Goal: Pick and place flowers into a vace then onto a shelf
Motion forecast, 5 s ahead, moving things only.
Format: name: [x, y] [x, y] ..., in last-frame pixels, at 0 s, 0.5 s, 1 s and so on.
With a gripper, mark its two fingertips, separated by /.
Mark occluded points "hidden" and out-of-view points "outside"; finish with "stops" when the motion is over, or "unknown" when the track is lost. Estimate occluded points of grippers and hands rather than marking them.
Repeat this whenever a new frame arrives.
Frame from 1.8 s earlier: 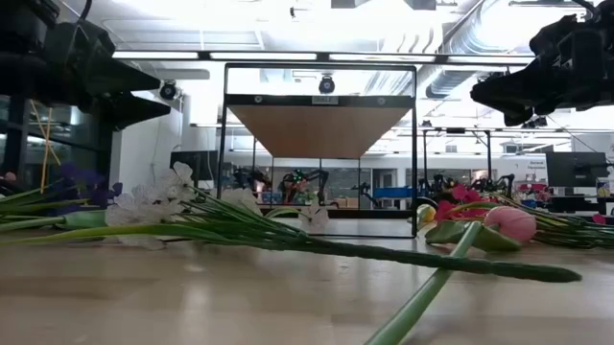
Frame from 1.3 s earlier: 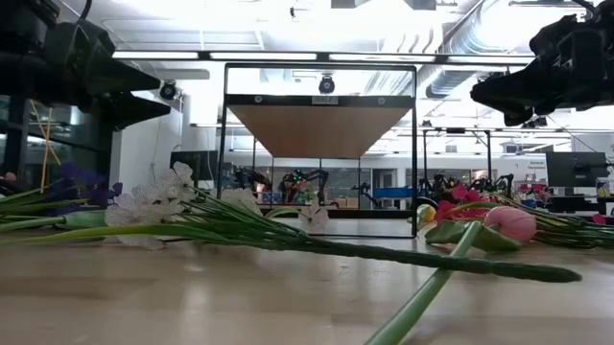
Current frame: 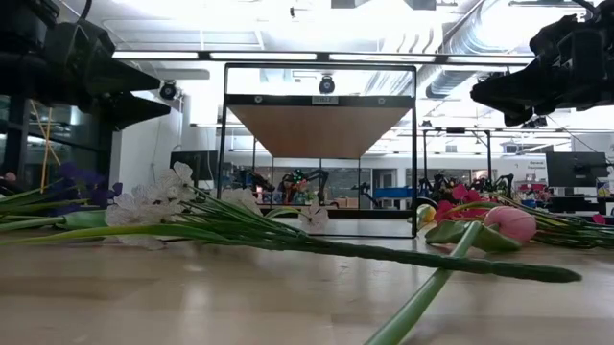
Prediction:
left gripper: [171, 109]/[160, 83] [171, 109]/[160, 83] [123, 80]/[166, 34] outside outside outside outside [145, 70]/[170, 28] [129, 106]/[169, 86] [152, 151]/[198, 138] [150, 186]/[200, 180]
right gripper: [470, 95]/[474, 87] [470, 95]/[474, 87] [471, 79]/[475, 71] outside outside outside outside outside outside outside outside

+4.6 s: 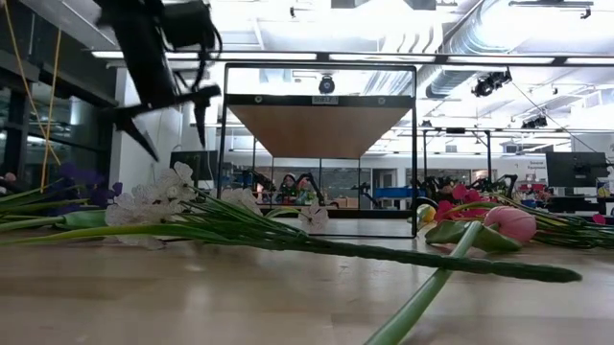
artificial flower with green leafy stem: hidden hidden hidden hidden hidden hidden hidden hidden [173, 98] [206, 21] hidden
left gripper: [158, 161]/[204, 149] [148, 192]/[200, 188] [143, 202]/[195, 203] [140, 211]/[192, 213] [146, 214]/[184, 215] [154, 215]/[175, 215] [161, 206]/[167, 205] [165, 156]/[170, 154] [169, 105]/[173, 103] [203, 23]/[207, 22] outside

